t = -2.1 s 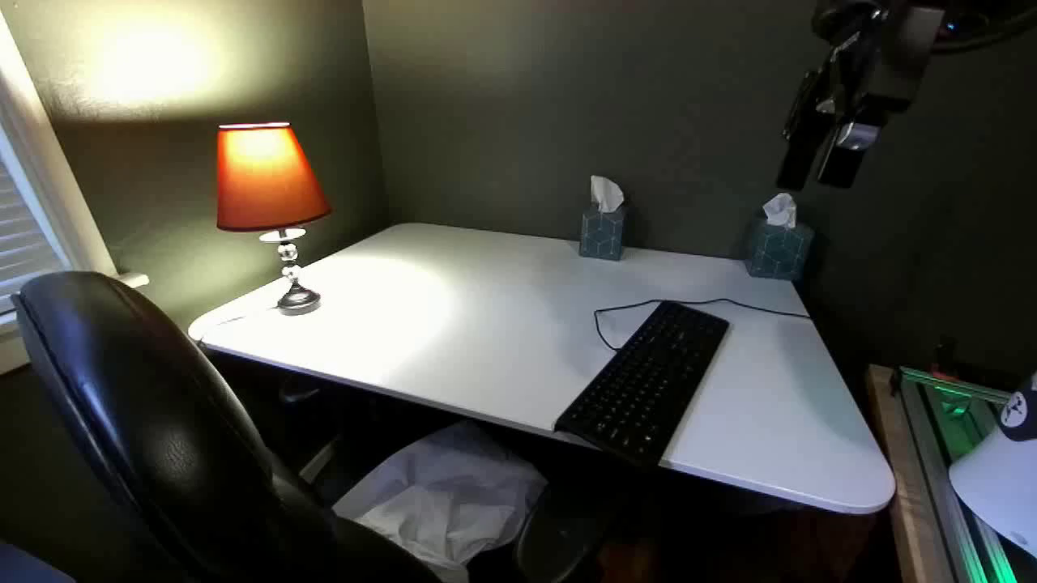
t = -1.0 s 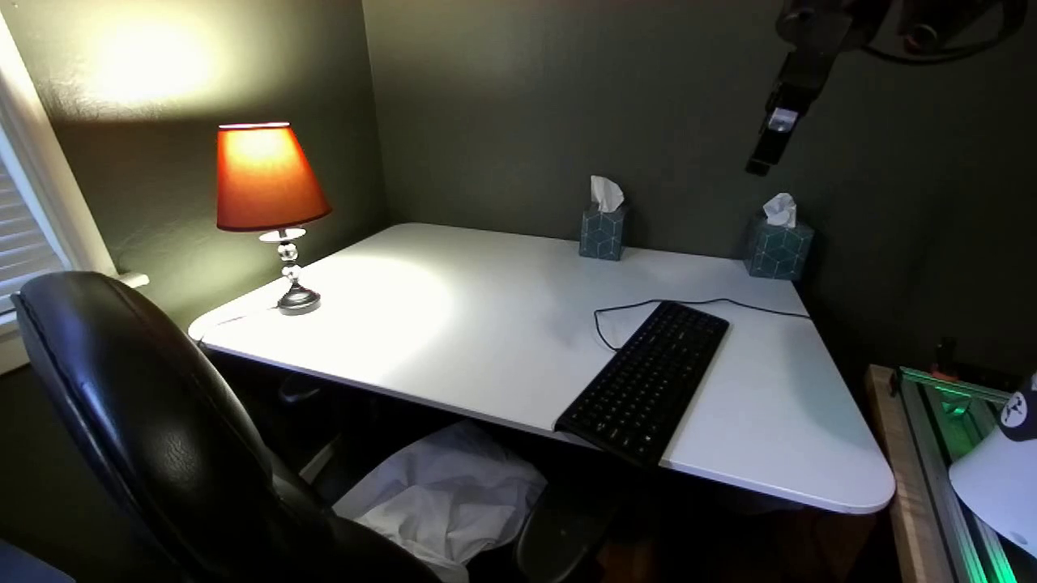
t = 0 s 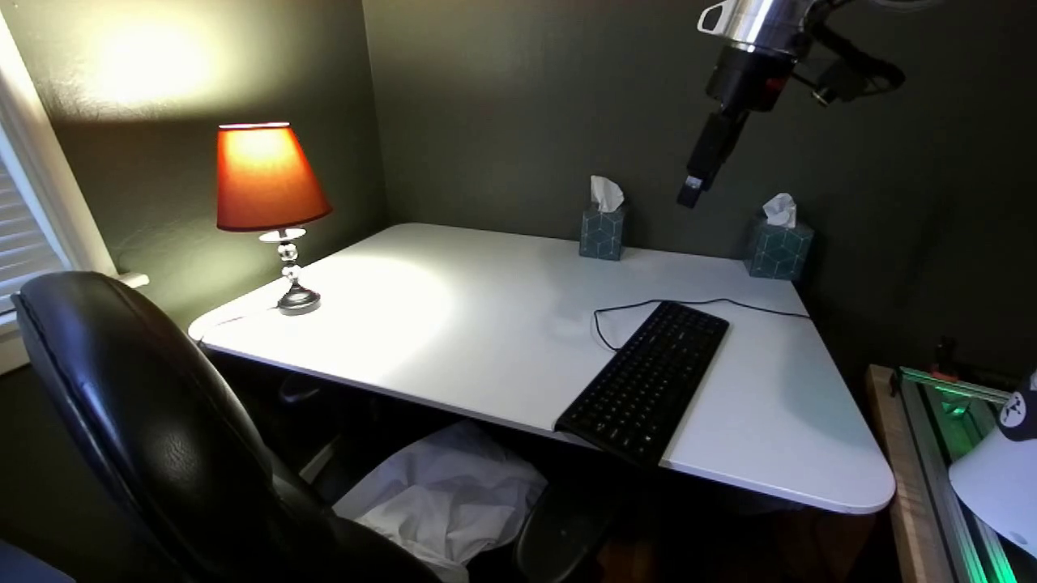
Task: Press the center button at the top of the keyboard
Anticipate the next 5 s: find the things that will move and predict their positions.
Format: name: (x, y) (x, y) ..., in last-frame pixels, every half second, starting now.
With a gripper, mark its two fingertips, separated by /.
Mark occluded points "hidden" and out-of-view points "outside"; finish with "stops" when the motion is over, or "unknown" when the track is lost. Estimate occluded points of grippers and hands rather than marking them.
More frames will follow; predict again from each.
gripper: (698, 189)/(685, 206) (697, 193)/(683, 211) (699, 227)/(685, 245) (693, 255)/(678, 274) (677, 282)/(667, 295) (660, 306)/(659, 307) (651, 318)/(651, 318) (641, 327)/(641, 327) (640, 334)/(640, 335) (635, 344)/(635, 344) (630, 349)/(629, 350)

